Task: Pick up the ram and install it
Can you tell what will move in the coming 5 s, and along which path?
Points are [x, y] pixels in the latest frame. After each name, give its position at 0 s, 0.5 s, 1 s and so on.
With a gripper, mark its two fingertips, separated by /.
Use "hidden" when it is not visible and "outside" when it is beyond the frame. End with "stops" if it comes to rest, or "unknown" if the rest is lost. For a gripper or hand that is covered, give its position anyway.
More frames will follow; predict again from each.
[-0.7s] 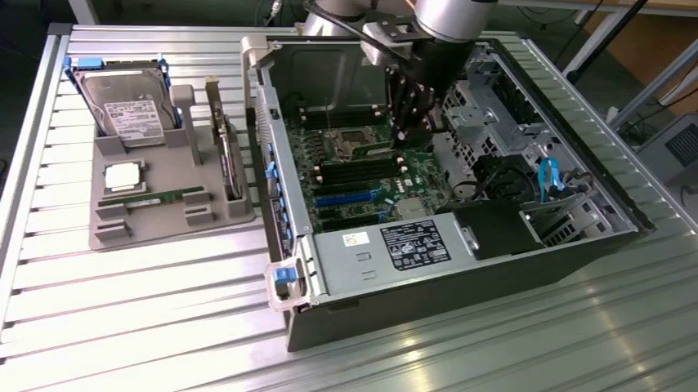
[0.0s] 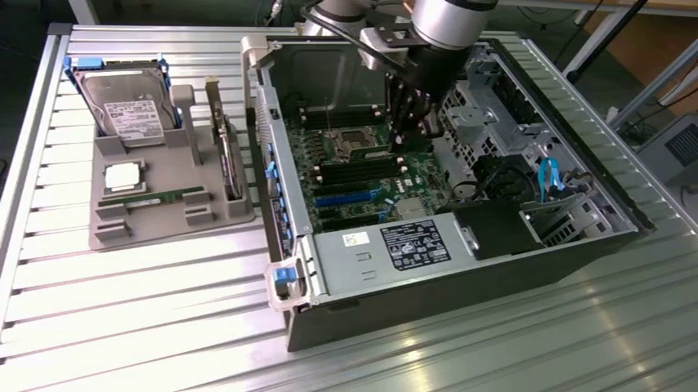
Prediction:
green RAM stick: [390, 152] [378, 160] [369, 165] [362, 168] stops
black robot gripper: [393, 152]/[392, 147] [382, 159]/[381, 153] [373, 163]/[372, 158] [368, 166]/[367, 160] [365, 168]/[364, 162] [365, 168]/[364, 162] [365, 168]/[364, 163] [364, 169]/[363, 163] [366, 166]/[365, 158] [373, 161]/[372, 153] [403, 157]/[402, 150]

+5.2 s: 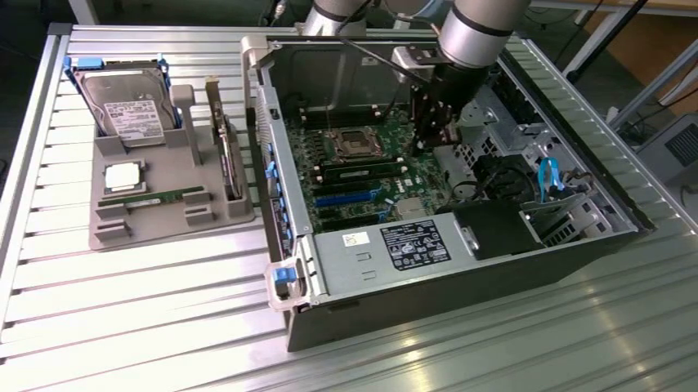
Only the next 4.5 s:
black robot gripper: [414, 156]/[413, 149] [410, 158]/[409, 152] [406, 161]/[405, 156] [402, 163]/[401, 159] [391, 159]/[390, 154] [352, 163]/[352, 158] [341, 168]/[341, 163] [358, 163]/[357, 159] [380, 156]/[378, 151] [401, 148]/[400, 143]

